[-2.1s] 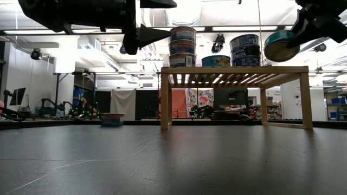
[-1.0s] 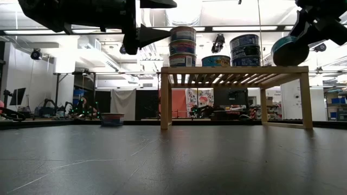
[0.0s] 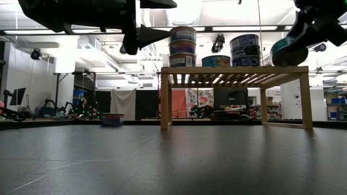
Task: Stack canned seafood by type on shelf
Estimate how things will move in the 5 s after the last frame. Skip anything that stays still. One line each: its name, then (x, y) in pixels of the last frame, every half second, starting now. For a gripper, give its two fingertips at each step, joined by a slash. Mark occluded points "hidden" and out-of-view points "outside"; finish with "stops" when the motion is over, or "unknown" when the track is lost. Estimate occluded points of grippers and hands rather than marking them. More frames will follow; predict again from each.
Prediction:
teal seafood can: (289, 52) (288, 53) (288, 53) (287, 55) (287, 60) (287, 60) (287, 60) (287, 60) (284, 60) (281, 62) (278, 63)
left gripper: (171, 34)/(177, 5) (171, 34)/(177, 5) (171, 34)/(177, 5) (171, 34)/(177, 5) (171, 34)/(177, 5) (171, 34)/(177, 5) (169, 21)/(173, 3) (167, 4)/(169, 1) (166, 1)/(167, 0) stops
right gripper: (287, 51)/(282, 42) (285, 51)/(281, 43) (284, 52)/(281, 43) (281, 55)/(279, 44) (282, 55)/(280, 45) (281, 39)/(279, 35) (284, 36)/(282, 34) (288, 37)/(285, 35) (287, 44)/(283, 42) (283, 51)/(280, 50) (280, 59)/(277, 57)

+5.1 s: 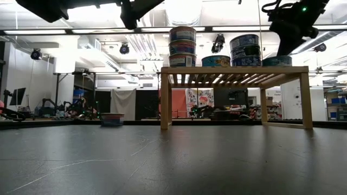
teal seafood can: (277, 63) (275, 63) (274, 63) (274, 63) (274, 63) (274, 63) (274, 63) (274, 63) (272, 64) (268, 66) (266, 67)
right gripper: (280, 61)/(276, 59) (265, 31)/(262, 30) outside outside (280, 10)/(277, 9) (276, 26)/(273, 25) (273, 42)/(270, 40) (272, 54)/(270, 52) (268, 61)/(266, 59) (264, 63)/(262, 61) (262, 64)/(260, 62)

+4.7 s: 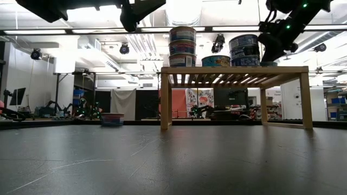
left gripper: (166, 3)/(167, 0) (166, 3)/(167, 0) (166, 3)/(167, 0) (166, 3)/(167, 0) (166, 3)/(167, 0) (166, 7)/(166, 4) (157, 23)/(158, 20) (145, 42)/(149, 39) (134, 61)/(139, 58) (126, 75)/(128, 72) (114, 82)/(117, 80)
right gripper: (263, 63)/(260, 62) (262, 64)/(259, 63) (267, 55)/(265, 53) (270, 64)/(267, 63) (270, 67)/(267, 66) (274, 61)/(272, 59) (268, 47)/(266, 45) (259, 32)/(258, 29) (249, 17)/(250, 14) (248, 24)/(248, 21) (254, 10)/(254, 7)

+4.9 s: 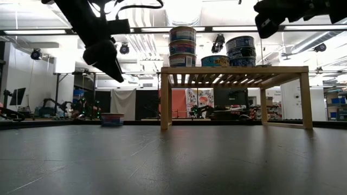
left gripper: (120, 82)/(124, 80) (88, 79)/(91, 77) outside outside outside outside outside (17, 95)/(22, 93) (50, 70)/(61, 65) (18, 55)/(39, 25) (14, 41)/(31, 13)
right gripper: (254, 9)/(254, 6) (252, 12)/(252, 9) (246, 17)/(247, 14) (241, 22)/(241, 18) (235, 27)/(235, 23) (237, 25)/(237, 21) (238, 24)/(238, 21) (238, 18)/(239, 14) (223, 24)/(223, 19) (205, 35)/(205, 30) (205, 35)/(205, 31)

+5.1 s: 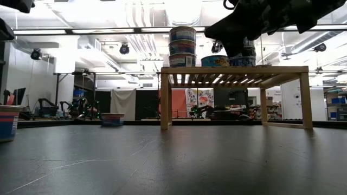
blue and pink salmon can: (1, 124) (1, 124) (1, 124) (14, 124) (20, 123) (20, 123) (20, 123) (20, 123) (27, 124) (47, 124) (56, 124)
left gripper: (13, 38)/(30, 11) outside outside (19, 101)/(26, 97) (43, 85)/(48, 82) (49, 50)/(55, 46) (11, 24)/(14, 22) outside outside (26, 47)/(30, 43) (22, 55)/(27, 47)
right gripper: (205, 35)/(205, 31) (205, 35)/(205, 31) (206, 32)/(206, 28) (207, 13)/(207, 8) (184, 12)/(184, 7) (145, 27)/(144, 21) (100, 55)/(95, 49) (59, 75)/(54, 68) (56, 102)/(52, 99) (75, 109)/(70, 106) (83, 109)/(77, 105)

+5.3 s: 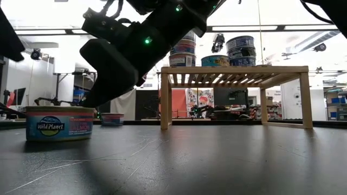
blue and pink salmon can: (60, 124) (61, 124) (63, 122) (64, 120) (65, 119) (66, 118) (68, 117) (68, 116) (72, 114) (78, 111) (83, 109)
left gripper: (19, 62)/(24, 50) (21, 103)/(27, 87) (26, 107)/(35, 87) (31, 111)/(44, 86) (32, 114)/(47, 86) (34, 114)/(49, 85) (40, 111)/(56, 81) (40, 112)/(58, 84) (44, 114)/(64, 88) (54, 107)/(74, 82) (62, 102)/(78, 77)
right gripper: (87, 108)/(79, 105) (67, 98)/(62, 93) (74, 102)/(69, 97) (81, 105)/(75, 101) (84, 107)/(78, 103) (85, 107)/(80, 103) (88, 107)/(82, 102) (87, 107)/(81, 102) (91, 109)/(86, 103) (97, 119)/(92, 113) (101, 133)/(98, 128)

